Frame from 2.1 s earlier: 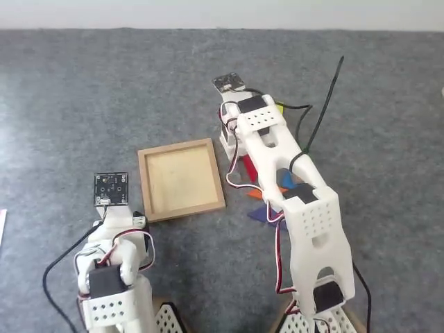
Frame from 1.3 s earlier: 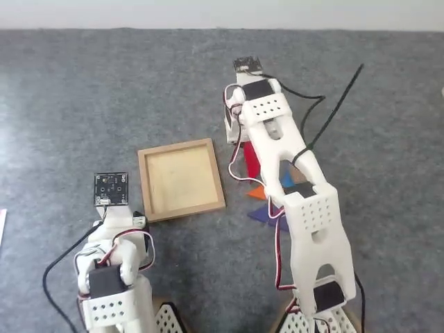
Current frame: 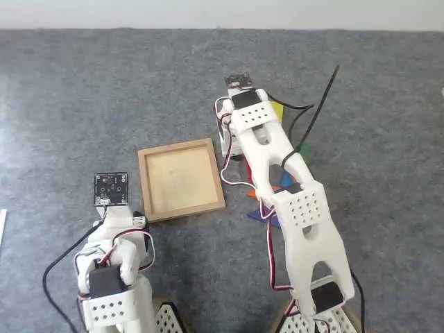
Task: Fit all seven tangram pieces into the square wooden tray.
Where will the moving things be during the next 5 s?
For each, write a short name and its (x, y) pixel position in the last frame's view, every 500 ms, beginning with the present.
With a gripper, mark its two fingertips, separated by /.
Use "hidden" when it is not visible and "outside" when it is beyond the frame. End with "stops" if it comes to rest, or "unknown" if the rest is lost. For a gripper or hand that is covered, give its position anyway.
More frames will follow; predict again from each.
large red triangle: (255, 157) (254, 159) (253, 161) (250, 161) (248, 160) (249, 161) (252, 164) stops
right gripper: (240, 158)/(271, 152) (240, 159)/(269, 153) (240, 160)/(268, 154) (237, 160)/(265, 154) (230, 162)/(260, 155) (232, 168)/(261, 161) (240, 169)/(268, 161) (241, 169)/(268, 160) (239, 170)/(267, 163) stops

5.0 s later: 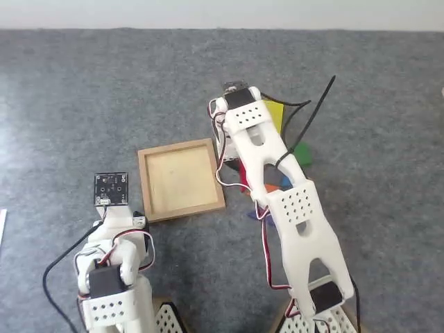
large red triangle: (249, 165) (249, 164) (250, 165) (252, 163) (254, 158) (254, 154) (253, 152) stops
right gripper: (239, 169)/(267, 164) (232, 160)/(262, 155) (239, 171)/(267, 163) (243, 171)/(268, 158) (246, 166)/(269, 150) (246, 162)/(267, 144) (247, 160)/(265, 141) stops

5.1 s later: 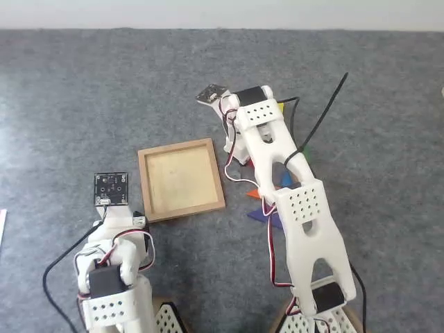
large red triangle: (252, 151) (252, 152) (253, 153) (245, 148) (203, 169) (170, 184) (166, 180) stops
right gripper: (247, 162)/(263, 140) (247, 162)/(264, 142) (247, 162)/(266, 143) (237, 157)/(259, 140) (194, 177)/(219, 164) (159, 190)/(187, 180) (155, 184)/(184, 175) (152, 182)/(182, 173) (152, 182)/(185, 172) (171, 162)/(197, 152) (174, 168)/(194, 160)

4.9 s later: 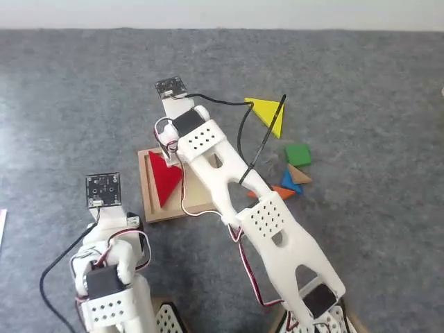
large red triangle: (165, 177) (159, 184) (157, 185) (157, 185) (156, 185) (168, 178) (179, 170) (183, 166) stops
square wooden tray: (181, 180) (180, 182) (180, 182) (180, 182) (178, 182) (191, 176) (201, 169) (204, 166) stops
large yellow triangle: (269, 113) (269, 113) (269, 113) (269, 113) (269, 113) (269, 113) (269, 113) (269, 114) (270, 116) (270, 118) (285, 137)
right gripper: (176, 165)/(197, 157) (163, 180)/(180, 172) (203, 146)/(217, 142) (210, 159)/(221, 156) (207, 173)/(217, 170) (221, 167)/(231, 165) (231, 162)/(240, 161) (241, 153)/(252, 149) (252, 139)/(267, 133) (263, 126)/(282, 116) (275, 137)/(294, 125)

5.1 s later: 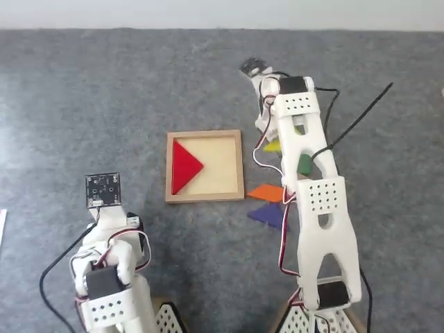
large yellow triangle: (289, 142) (291, 146) (291, 146) (293, 145) (295, 143) (293, 126) (293, 134) (291, 137) (292, 137) (294, 139) (297, 142)
green square: (300, 163) (301, 164) (301, 164) (302, 167) (303, 169) stops
small brown triangle: (300, 180) (300, 181) hidden hidden (301, 189) (301, 189) hidden hidden hidden hidden hidden
right gripper: (277, 140)/(297, 128) (277, 137)/(296, 120) (277, 135)/(305, 128) (283, 138)/(310, 134) (289, 140)/(315, 140) (291, 121)/(316, 124) (282, 133)/(303, 117) (256, 116)/(284, 108) (272, 143)/(292, 125) (278, 153)/(297, 131) (279, 150)/(301, 131)

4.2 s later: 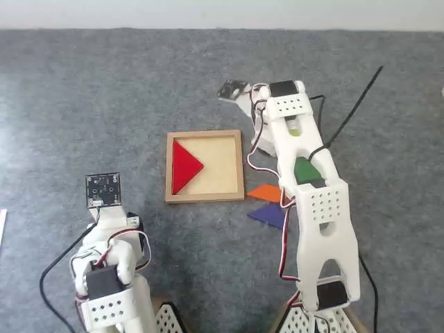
large yellow triangle: (292, 137) (295, 140) (298, 143) (301, 144) (304, 143) (304, 141) (305, 140) (302, 140) (297, 142) stops
right gripper: (278, 154)/(295, 131) (278, 152)/(299, 131) (279, 149)/(302, 131) (282, 149)/(306, 132) (286, 150)/(309, 133) (284, 149)/(308, 130) (285, 148)/(309, 130) (282, 150)/(306, 130) (279, 137)/(304, 119) (277, 144)/(302, 126) (276, 149)/(301, 131)

